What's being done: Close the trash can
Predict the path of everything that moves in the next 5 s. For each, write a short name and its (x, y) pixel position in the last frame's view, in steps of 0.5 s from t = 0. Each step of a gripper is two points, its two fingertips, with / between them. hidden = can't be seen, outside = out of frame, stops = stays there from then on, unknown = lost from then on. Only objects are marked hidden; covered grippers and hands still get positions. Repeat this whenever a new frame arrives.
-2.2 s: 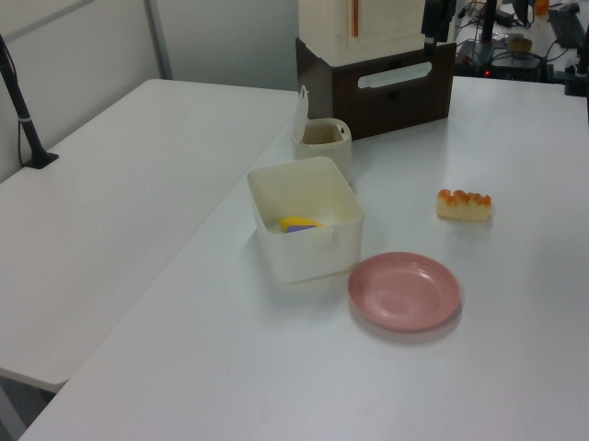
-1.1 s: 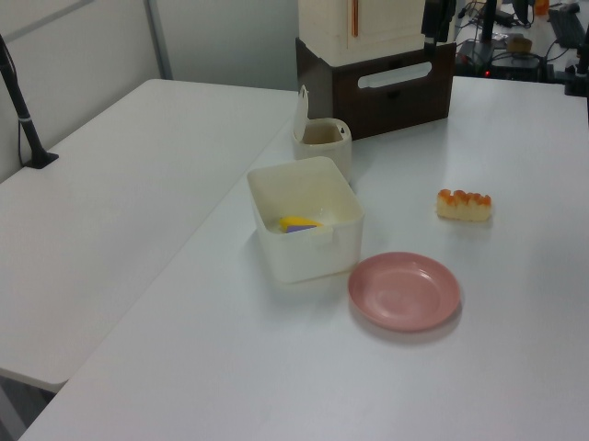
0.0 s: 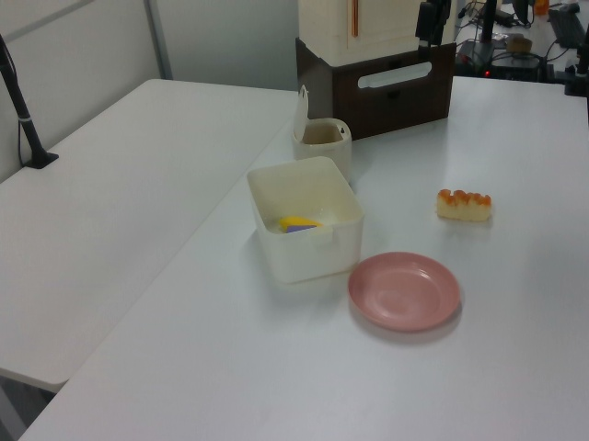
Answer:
gripper: (434, 46)/(422, 59) (433, 48)/(423, 61) (403, 55)/(400, 58) (361, 78)/(361, 78) (335, 68)/(335, 68) (311, 69)/(310, 69) (290, 88)/(289, 88) (301, 93)/(301, 93) (308, 98)/(308, 98) (320, 97)/(319, 97) (331, 112)/(331, 112)

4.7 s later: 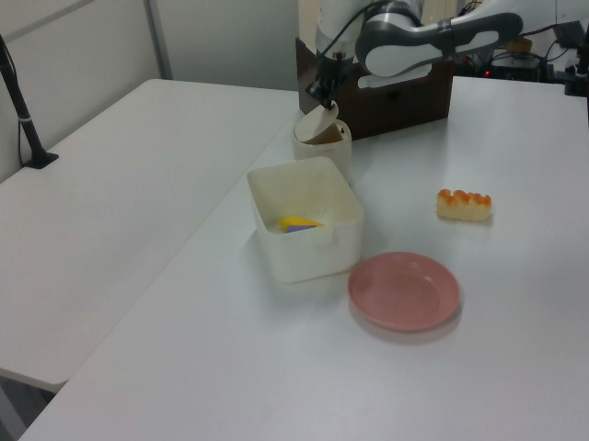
gripper: (326, 105)/(325, 105) (333, 116)/(333, 116) (339, 123)/(338, 123) (341, 125)/(341, 125) (344, 124)/(344, 125) (343, 113)/(342, 113) (354, 84)/(354, 84) (395, 66)/(395, 66) (419, 45)/(416, 47) (422, 40)/(409, 48) (428, 31)/(412, 41)

